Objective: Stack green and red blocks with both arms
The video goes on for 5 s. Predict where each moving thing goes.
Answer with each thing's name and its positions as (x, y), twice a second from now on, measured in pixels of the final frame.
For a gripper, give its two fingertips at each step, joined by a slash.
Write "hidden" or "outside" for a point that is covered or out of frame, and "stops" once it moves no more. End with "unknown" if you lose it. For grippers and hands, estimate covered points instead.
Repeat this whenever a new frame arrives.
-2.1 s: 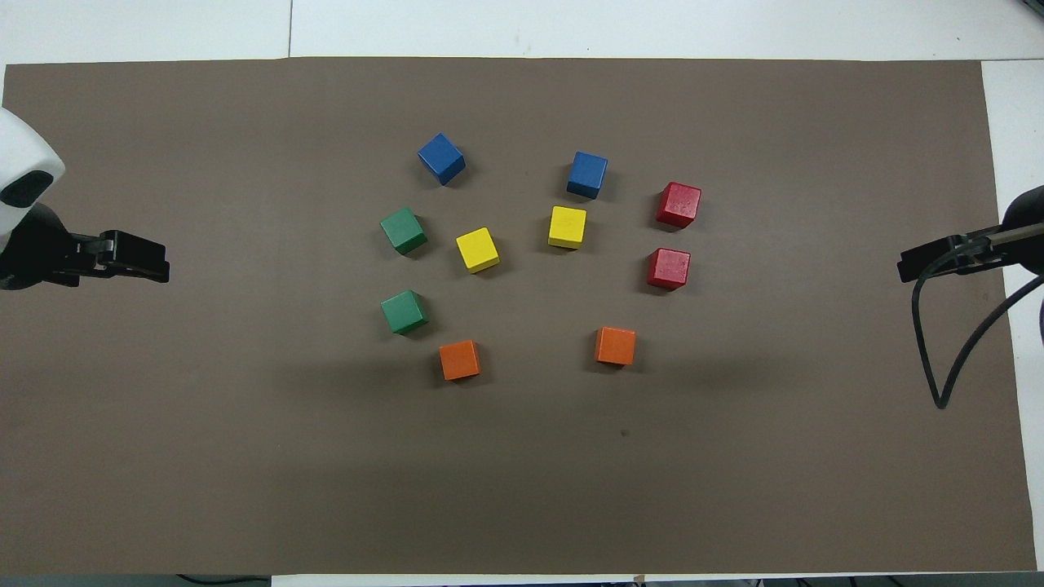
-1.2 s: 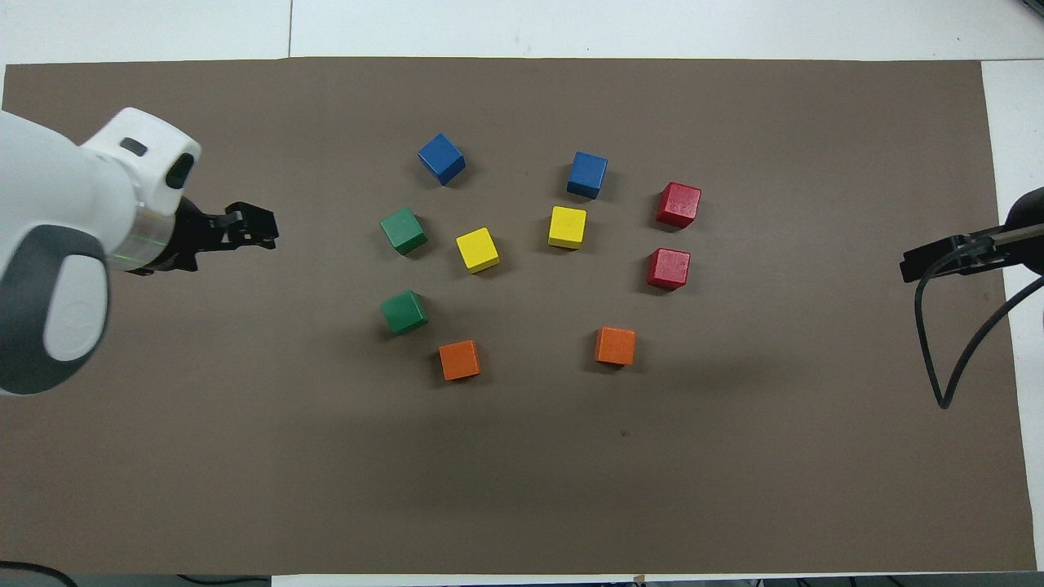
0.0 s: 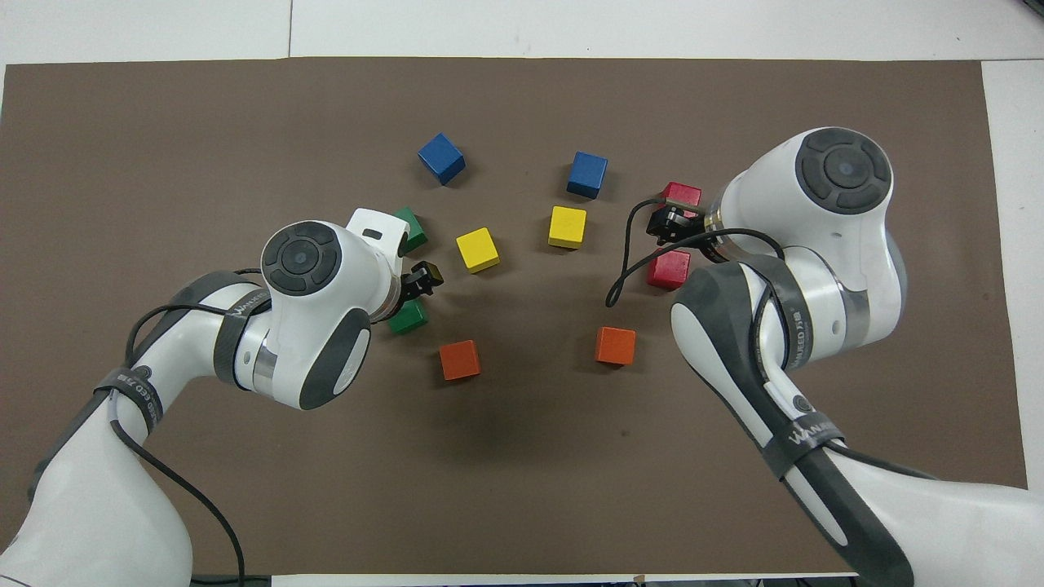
green block: (403, 311) (406, 313) (277, 289) (209, 274) (208, 275) (204, 280) (205, 281) (206, 279) hidden (206, 279) (206, 279)
red block: (667, 269) (667, 269) (667, 269) (667, 269) (694, 265) (817, 253) (846, 258) stops
robot's left gripper: (423, 286)/(372, 313) (420, 297)/(388, 314) (315, 283)/(282, 292) (227, 266)/(193, 265) (227, 267)/(194, 264) (220, 272)/(187, 273) (222, 272)/(187, 274) (232, 228)/(171, 239) (354, 203)/(303, 239) (412, 199)/(365, 234) (413, 197)/(365, 229)
robot's right gripper: (725, 261)/(664, 238) (707, 261)/(651, 242) (700, 265)/(644, 250) (686, 266)/(645, 257) (686, 265)/(655, 260) (849, 245)/(814, 244) (859, 252)/(826, 252) (857, 252)/(819, 253) (881, 226)/(819, 225) (763, 205)/(701, 192) (719, 189)/(662, 174)

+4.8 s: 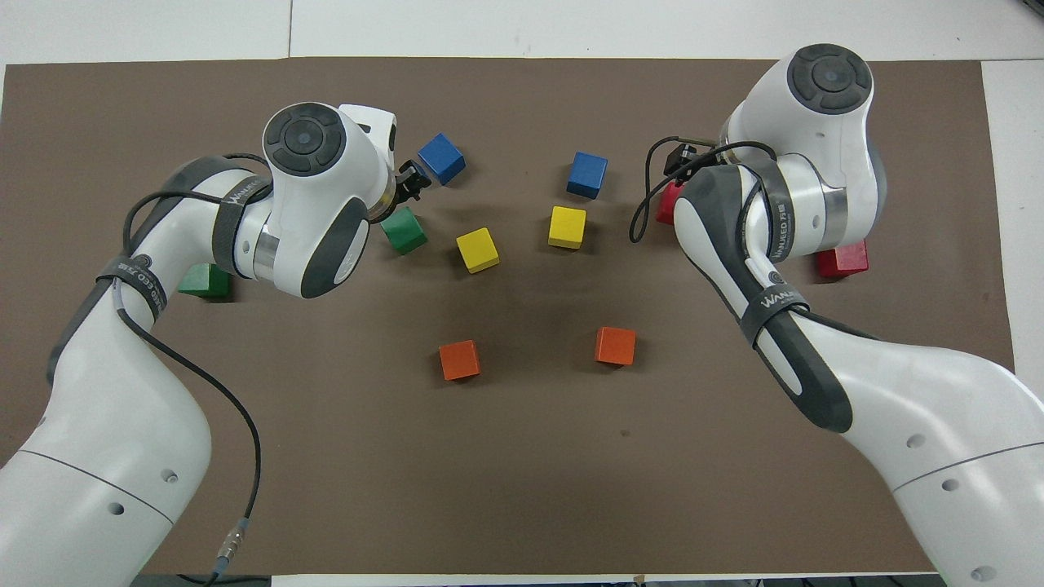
green block: (403, 230) (403, 230) (404, 232) (368, 237) (254, 253) (177, 268) (172, 271) (179, 272) stops
red block: (679, 204) hidden hidden hidden hidden (860, 230) (855, 241) stops
robot's left gripper: (409, 193)/(361, 226) (426, 209)/(378, 238) (426, 216)/(379, 245) (407, 230)/(380, 248) (268, 249)/(230, 260) (194, 267)/(156, 268) (194, 270)/(158, 271) (199, 270)/(163, 272) (201, 272)/(165, 274) (203, 272)/(168, 274) (212, 274)/(159, 276)
robot's right gripper: (740, 195)/(681, 180) (709, 183)/(653, 169) (702, 192)/(648, 179) (688, 201)/(657, 194) (718, 193)/(685, 189) (866, 213)/(829, 212) (857, 236)/(822, 235) (858, 241)/(824, 239) (862, 239)/(828, 238) (866, 244)/(825, 242) (881, 246)/(822, 244)

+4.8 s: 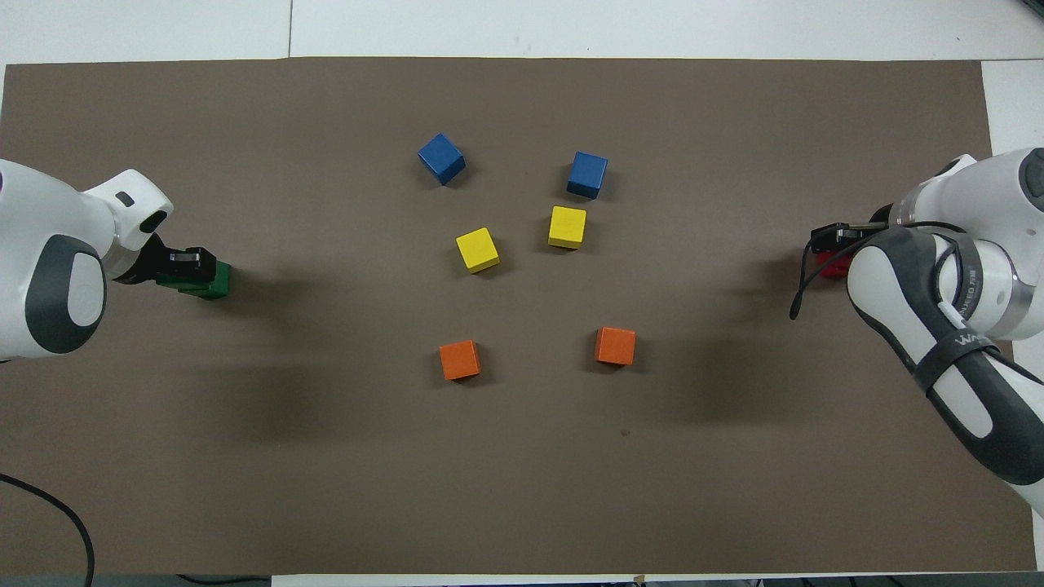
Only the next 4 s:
robot's left gripper: (205, 271)/(166, 273) (211, 274)/(150, 277) (142, 279)/(65, 284) (132, 305)/(48, 308) (163, 285)/(83, 286) (165, 283)/(86, 284) (165, 278)/(84, 279) (149, 274)/(65, 275) (149, 274)/(65, 275)
robot's right gripper: (875, 248)/(817, 246) (919, 228)/(852, 227) (943, 235)/(866, 244) (981, 277)/(899, 287) (1008, 267)/(920, 279) (1014, 271)/(925, 282) (1007, 271)/(920, 282) (998, 270)/(912, 281) (999, 270)/(913, 281)

